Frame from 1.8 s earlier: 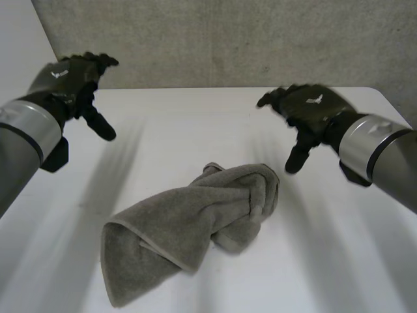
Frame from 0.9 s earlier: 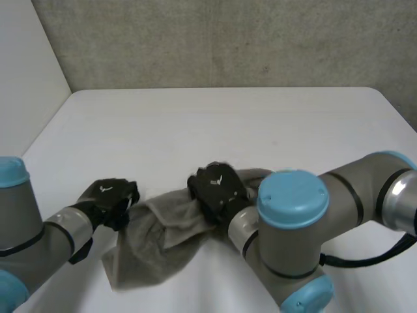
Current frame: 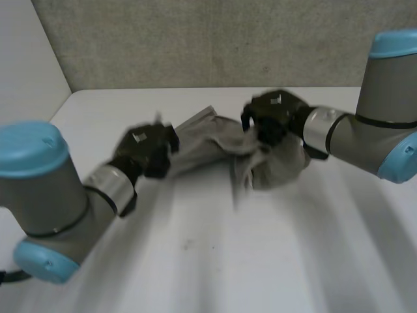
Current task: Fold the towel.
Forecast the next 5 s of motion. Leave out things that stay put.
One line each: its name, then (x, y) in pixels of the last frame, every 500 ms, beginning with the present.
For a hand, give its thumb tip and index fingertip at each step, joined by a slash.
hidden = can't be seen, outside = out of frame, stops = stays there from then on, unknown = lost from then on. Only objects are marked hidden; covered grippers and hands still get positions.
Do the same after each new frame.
gray towel: (228, 150) (233, 159) (231, 160) (229, 160) (236, 159) (246, 157) (254, 167) (254, 168) (254, 170) (254, 170) (253, 164)
left robot hand: (166, 168)/(175, 150) (177, 160)/(186, 144) (177, 155)/(185, 140) (175, 163)/(182, 149) (176, 175)/(183, 162) (180, 187)/(188, 169) (186, 196)/(198, 163) (182, 184)/(197, 158) (177, 171)/(195, 154) (179, 172)/(195, 158) (152, 166)/(169, 149)
right robot hand: (259, 138)/(246, 128) (244, 188)/(228, 142) (267, 186)/(256, 128) (294, 176)/(289, 139) (306, 162)/(301, 141) (318, 142)/(312, 127) (330, 159)/(319, 141) (330, 165)/(318, 148) (329, 172)/(317, 154) (328, 172)/(317, 154) (336, 162)/(323, 145)

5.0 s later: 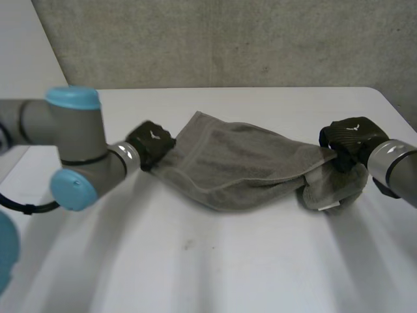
gray towel: (253, 164) (251, 183) (251, 185) (250, 185) (251, 179) (253, 173) (259, 184) (253, 180) (243, 174) (233, 167) (231, 165)
left robot hand: (152, 166)/(169, 149) (141, 185)/(159, 166) (141, 218)/(166, 191) (131, 225)/(154, 198) (134, 201)/(151, 181) (136, 177)/(149, 164) (138, 173)/(150, 162) (138, 172)/(148, 160) (136, 171)/(146, 159) (135, 171)/(143, 158) (135, 171)/(142, 158)
right robot hand: (336, 162)/(323, 145) (332, 185)/(318, 169) (331, 188)/(317, 172) (328, 192)/(315, 175) (333, 181)/(320, 164) (338, 170)/(324, 154) (339, 167)/(322, 155) (335, 170)/(318, 158) (331, 174)/(315, 162) (326, 178)/(311, 166) (325, 181)/(312, 166)

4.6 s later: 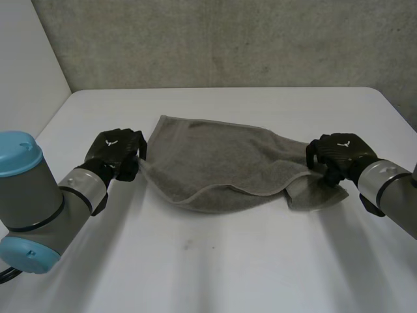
gray towel: (231, 166) (231, 165) (231, 165) (231, 160) (231, 148) (225, 138) (210, 134) (195, 129) (171, 120) (130, 136) (131, 148)
left robot hand: (135, 171)/(143, 158) (135, 171)/(142, 158) (134, 171)/(142, 158) (124, 157)/(131, 143) (99, 121)/(107, 106) (87, 102)/(95, 86) (95, 107)/(103, 92) (103, 112)/(110, 99) (84, 71)/(93, 53) (55, 18)/(70, 8) (54, 23)/(67, 5)
right robot hand: (325, 179)/(310, 167) (325, 182)/(312, 165) (324, 184)/(314, 163) (334, 163)/(325, 144) (358, 107)/(348, 97) (364, 83)/(352, 74) (341, 107)/(327, 85) (319, 131)/(302, 96) (277, 141)/(261, 92) (211, 157)/(195, 109) (185, 153)/(174, 139)

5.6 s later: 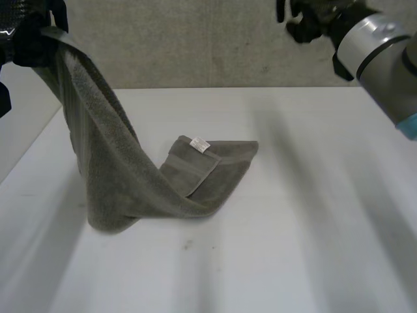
gray towel: (140, 156) (137, 156) (142, 136) (193, 120) (221, 185) (222, 200) (218, 197) (218, 196) (218, 180) (218, 111) (218, 42)
left robot hand: (52, 50)/(64, 31) (51, 50)/(63, 30) (44, 49)/(54, 27) (64, 75)/(74, 56) (111, 140)/(120, 126) (118, 152)/(126, 139) (111, 148)/(119, 134) (106, 146)/(114, 133) (104, 132)/(112, 120) (96, 66)/(105, 60) (88, 0)/(98, 0)
right robot hand: (290, 27)/(280, 20) (189, 182)/(171, 142) (199, 136)/(187, 115) (259, 67)/(245, 52) (275, 160)/(261, 145) (315, 207)/(298, 167) (336, 225)/(314, 178) (328, 213)/(312, 183) (339, 150)/(330, 143) (342, 75)/(333, 71) (345, 0)/(336, 0)

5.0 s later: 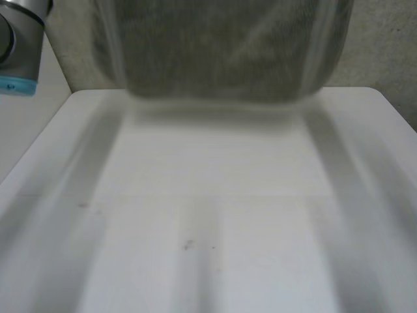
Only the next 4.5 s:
gray towel: (218, 42) (204, 127) (214, 152) (227, 173) (226, 168) (226, 163) (233, 160) (270, 165) (306, 170) (270, 172)
left robot hand: (88, 0)/(98, 0) (113, 133)/(121, 120) (103, 167)/(111, 155) (98, 172)/(109, 160) (104, 167)/(117, 141) (109, 162)/(124, 122) (113, 160)/(129, 108) (109, 169)/(125, 114) (104, 178)/(120, 121) (102, 178)/(117, 121)
right robot hand: (345, 0)/(336, 0) (296, 130)/(288, 125) (338, 166)/(328, 163) (361, 163)/(351, 160) (354, 164)/(340, 150) (347, 165)/(330, 141) (341, 166)/(322, 133) outside outside (199, 188)/(184, 175)

